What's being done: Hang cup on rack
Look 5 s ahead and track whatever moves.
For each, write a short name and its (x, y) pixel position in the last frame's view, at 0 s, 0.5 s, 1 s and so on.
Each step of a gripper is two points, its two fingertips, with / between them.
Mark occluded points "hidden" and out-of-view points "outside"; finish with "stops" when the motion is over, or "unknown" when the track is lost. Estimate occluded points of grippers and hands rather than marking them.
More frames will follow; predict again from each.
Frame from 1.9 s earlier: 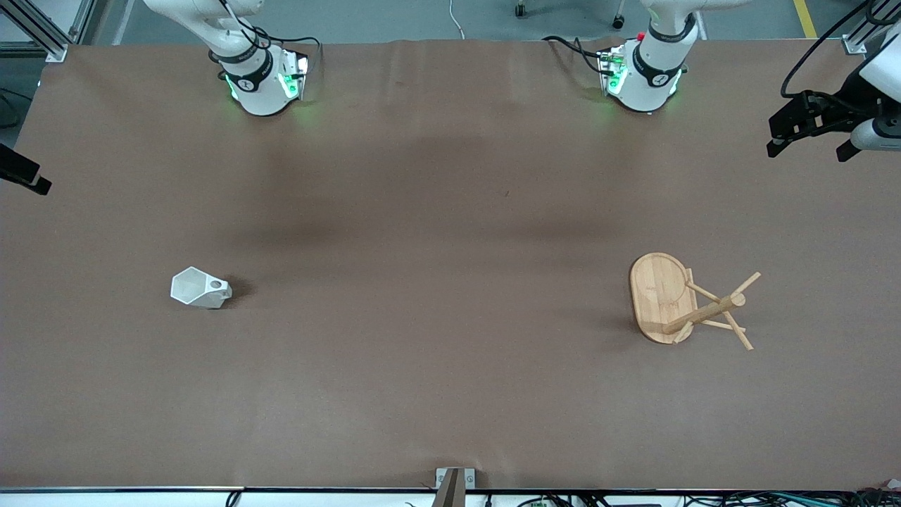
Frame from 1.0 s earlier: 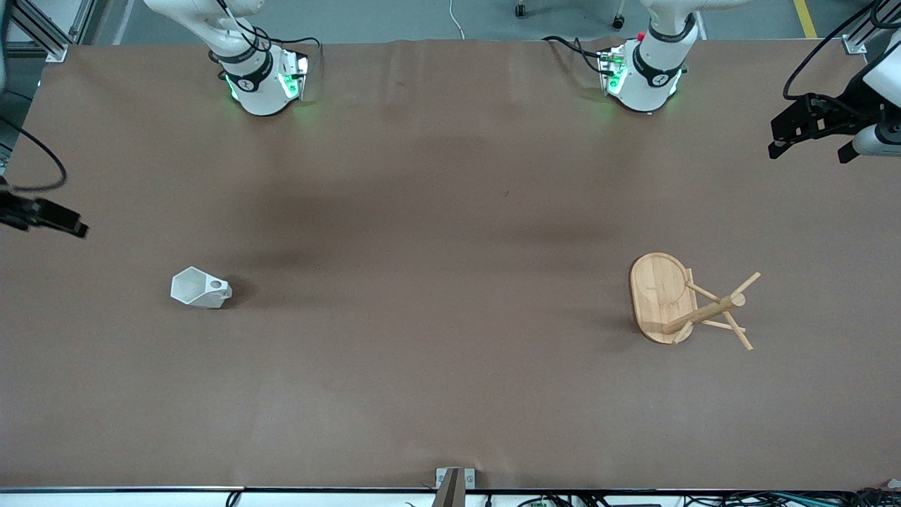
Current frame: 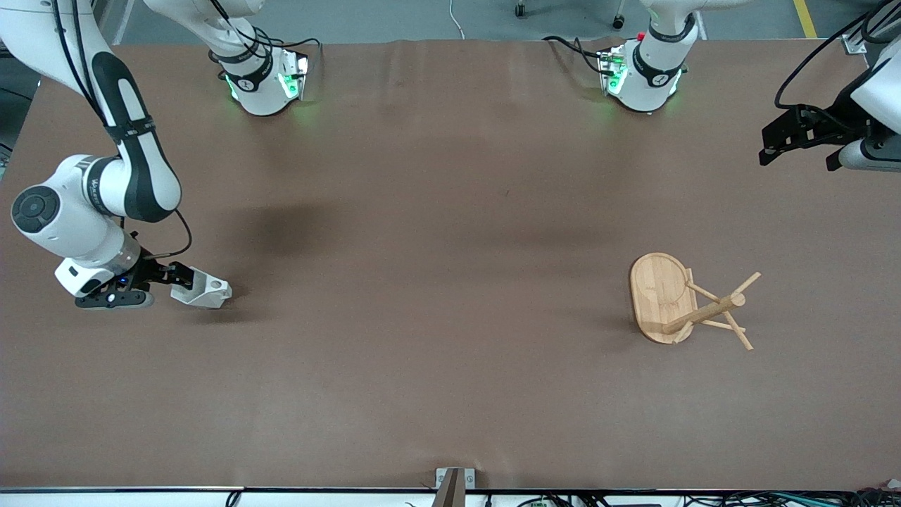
white faceted cup: (200, 289) (200, 289) (201, 289) (205, 289) (241, 278) (313, 248) (385, 224) (432, 204) (446, 195) (445, 189) (445, 187)
robot's left gripper: (764, 161)/(826, 165) (756, 162)/(817, 167) (756, 162)/(817, 168) (750, 160)/(811, 167) (718, 153)/(780, 165) (612, 107)/(657, 148) (534, 99)/(552, 150) (483, 91)/(495, 140) (460, 118)/(472, 166) (461, 140)/(473, 189) (454, 153)/(465, 201)
robot's right gripper: (147, 288)/(187, 286) (158, 292)/(194, 290) (176, 291)/(186, 290) (185, 291)/(187, 291) (211, 283)/(212, 282) (307, 252)/(307, 251) (385, 228)/(385, 228) (434, 208)/(434, 208) (440, 203)/(440, 202) (440, 193)/(440, 192) (440, 192)/(440, 191)

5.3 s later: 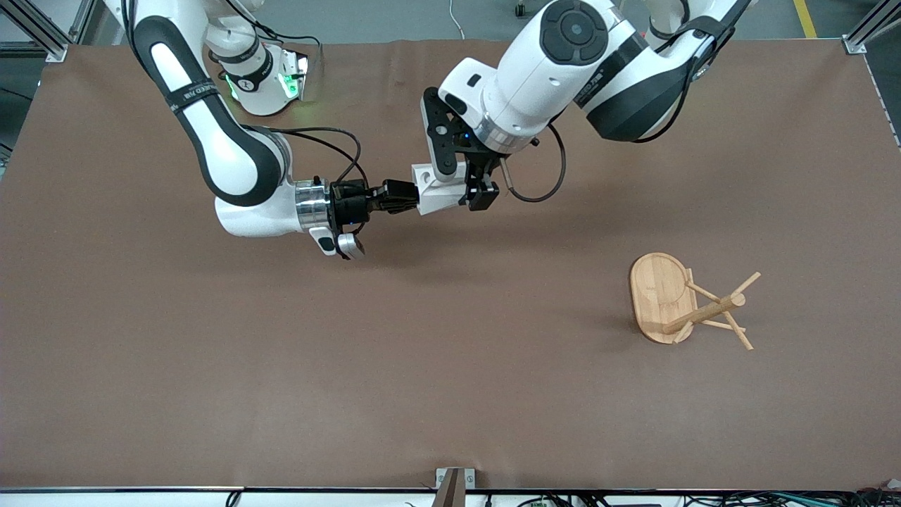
white faceted cup: (445, 187) (445, 187) (445, 187) (446, 188) (447, 192) (468, 208) (508, 234) (548, 251) (586, 261) (619, 259) (642, 254)
robot's left gripper: (453, 154)/(464, 202) (449, 157)/(460, 204) (452, 168)/(461, 206) (453, 169)/(461, 205) (457, 174)/(465, 210) (465, 184)/(483, 216) (510, 205)/(541, 232) (540, 215)/(574, 238) (586, 234)/(619, 255) (616, 231)/(647, 252) (635, 228)/(665, 245)
robot's right gripper: (440, 193)/(440, 192) (440, 192)/(440, 191) (440, 193)/(440, 193) (440, 193)/(440, 193) (418, 210)/(418, 200) (329, 247)/(336, 236) (210, 259)/(241, 254) (102, 247)/(152, 244) outside/(56, 206) outside/(51, 199) outside/(52, 198)

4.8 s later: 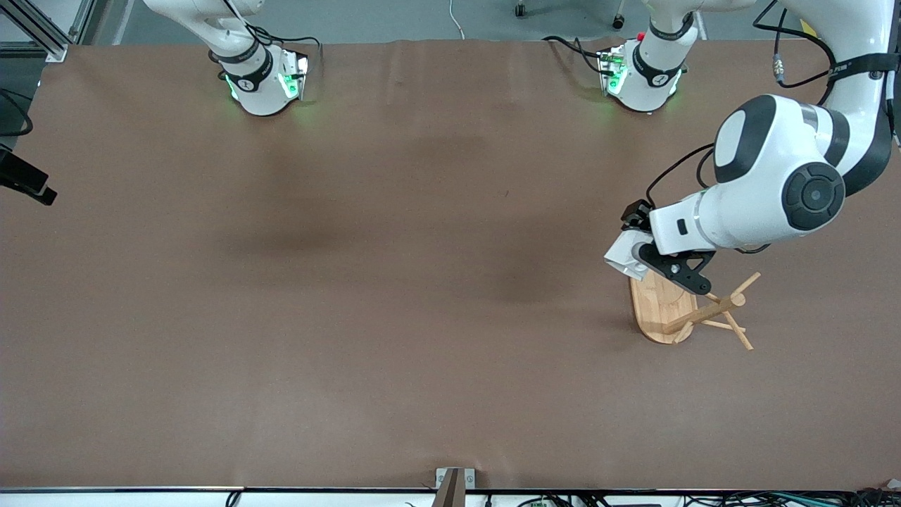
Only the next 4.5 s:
white faceted cup: (632, 252) (652, 258) (667, 274) (674, 278) (683, 289) (695, 322) (690, 310) stops
robot's left gripper: (628, 227)/(658, 246) (646, 234)/(674, 252) (663, 249)/(691, 269) (669, 254)/(697, 274) (677, 257)/(705, 276) (685, 256)/(726, 275) (732, 216)/(785, 232) (788, 169)/(851, 184) (757, 145)/(820, 153) (757, 146)/(820, 153)

